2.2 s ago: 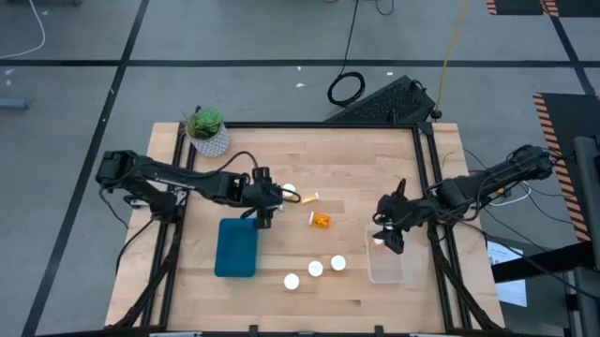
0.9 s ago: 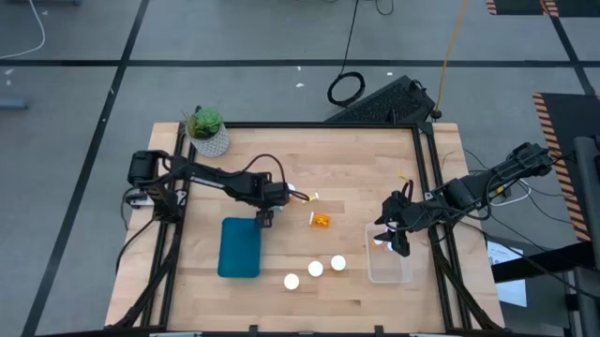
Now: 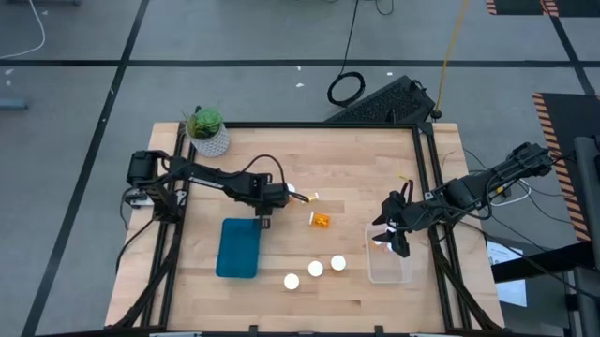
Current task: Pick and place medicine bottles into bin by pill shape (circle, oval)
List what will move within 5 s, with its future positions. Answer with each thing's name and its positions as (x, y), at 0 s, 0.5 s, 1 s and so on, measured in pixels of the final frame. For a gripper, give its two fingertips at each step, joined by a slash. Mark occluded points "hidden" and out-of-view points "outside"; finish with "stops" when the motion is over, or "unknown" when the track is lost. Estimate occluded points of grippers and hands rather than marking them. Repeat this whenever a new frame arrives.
small blue pill bottle: hidden (280, 204) (303, 208) (324, 212) (330, 213) (332, 213) (333, 213) (338, 218) (344, 224) (365, 245) hidden
robot's left gripper: (270, 201)/(269, 207) (271, 202)/(271, 208) (303, 206)/(303, 214) (328, 209)/(328, 217) (333, 210)/(333, 218) (332, 211)/(333, 219) (333, 212)/(333, 220) (333, 213)/(333, 221) (330, 210)/(331, 229) (322, 209)/(321, 236) (321, 211)/(320, 235)
robot's right gripper: (372, 238)/(373, 225) (368, 234)/(368, 220) (342, 219)/(343, 203) (325, 217)/(327, 200) (333, 222)/(334, 207) (332, 221)/(333, 206) (333, 220)/(333, 204) (333, 217)/(333, 208) (337, 227)/(337, 218) (362, 249)/(362, 240) (382, 262)/(383, 253)

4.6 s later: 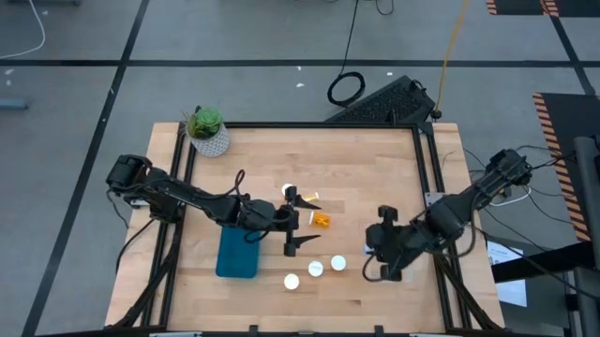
robot's left gripper: (321, 209)/(321, 235) (321, 211)/(320, 235) (320, 211)/(320, 235) (320, 210)/(319, 234) (319, 210)/(319, 234) (318, 205)/(318, 229) (312, 192)/(314, 214) (306, 182)/(311, 202) (307, 185)/(313, 203) stops
robot's right gripper: (367, 253)/(367, 245) (383, 262)/(384, 253) (380, 262)/(381, 254) (376, 264)/(378, 256) (376, 265)/(378, 254) (376, 258)/(377, 246) (366, 221)/(369, 209) (364, 206)/(367, 194) stops

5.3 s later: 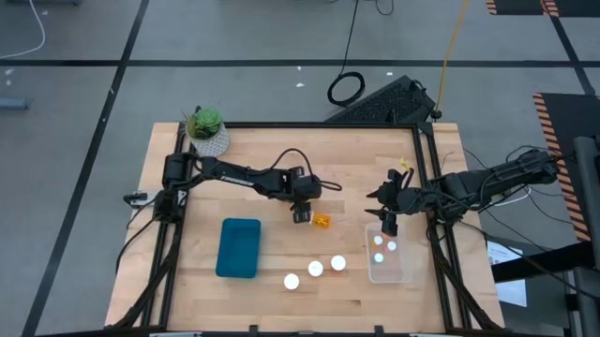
robot's left gripper: (307, 191)/(308, 203) (305, 192)/(306, 204) (304, 192)/(305, 203) (304, 195)/(305, 200) (312, 194)/(312, 200) (326, 217)/(326, 224) (327, 226)/(327, 234) stops
robot's right gripper: (365, 209)/(367, 197) (364, 209)/(366, 197) (364, 209)/(366, 197) (364, 209)/(366, 197) (359, 209)/(361, 196) (344, 224)/(343, 208) (339, 234)/(337, 218) (330, 228)/(329, 215) (331, 229)/(330, 221) stops

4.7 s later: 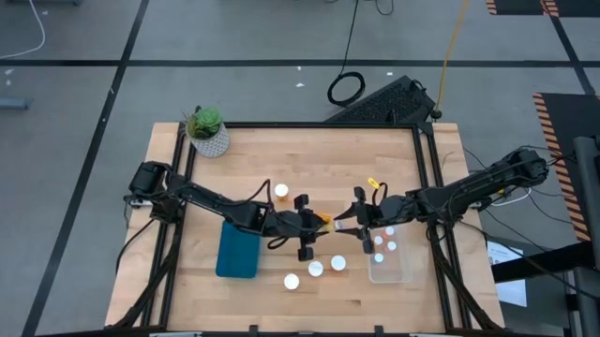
small yellow pill bottle: (333, 226) (335, 225) (335, 225) (335, 226) (348, 229) (375, 255) (390, 264) (394, 263) (393, 260) hidden hidden
robot's left gripper: (328, 224)/(329, 231) (329, 224)/(330, 231) (329, 224)/(330, 232) (329, 224)/(330, 232) (322, 222)/(325, 242) (318, 220)/(320, 238) (312, 213)/(316, 230) (312, 211)/(315, 228) (312, 208)/(315, 225) (310, 205)/(314, 222) (310, 203)/(313, 220)
robot's right gripper: (335, 230)/(334, 219) (335, 228)/(334, 220) (335, 229)/(334, 219) (335, 229)/(334, 220) (349, 233)/(348, 225) (376, 258)/(374, 251) (392, 267)/(391, 260) (395, 267)/(394, 260) (393, 262)/(392, 255) (391, 265)/(390, 258) (390, 269)/(389, 257)

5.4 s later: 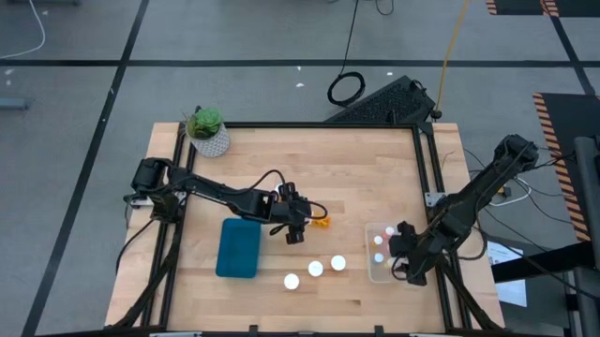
robot's left gripper: (305, 204)/(308, 221) (311, 207)/(312, 224) (313, 205)/(314, 222) (314, 214)/(314, 230) (318, 209)/(317, 225) (314, 202)/(315, 219) (312, 208)/(313, 224) (311, 212)/(313, 228) (315, 214)/(316, 229) (316, 213)/(317, 224) (314, 210)/(315, 223)
robot's right gripper: (395, 272)/(393, 259) (396, 262)/(393, 249) (387, 245)/(383, 231) (380, 241)/(377, 226) (378, 235)/(376, 220) (375, 225)/(375, 210) (375, 225)/(375, 210) (375, 225)/(375, 210) (374, 221)/(375, 207) (372, 215)/(374, 200) (373, 217)/(374, 202)

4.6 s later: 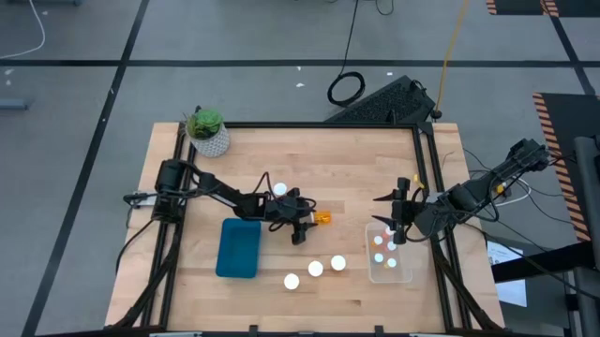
orange bottle with white cap: (321, 217) (309, 213) hidden hidden hidden hidden hidden hidden (236, 230) stops
robot's left gripper: (316, 213)/(317, 224) (310, 210)/(310, 222) (269, 206)/(270, 219) (229, 221)/(230, 235) (229, 229)/(231, 243) (232, 226)/(233, 239) (228, 221)/(230, 240) (245, 207)/(247, 226) (268, 191)/(271, 208) (272, 176)/(277, 197) (278, 175)/(281, 195)
robot's right gripper: (372, 215)/(374, 200) (373, 217)/(374, 202) (373, 221)/(374, 206) (371, 223)/(371, 208) (370, 221)/(371, 207) (371, 221)/(372, 207) (371, 223)/(372, 208) (370, 223)/(371, 209) (361, 223)/(363, 209) (352, 215)/(354, 202) (347, 202)/(350, 189)

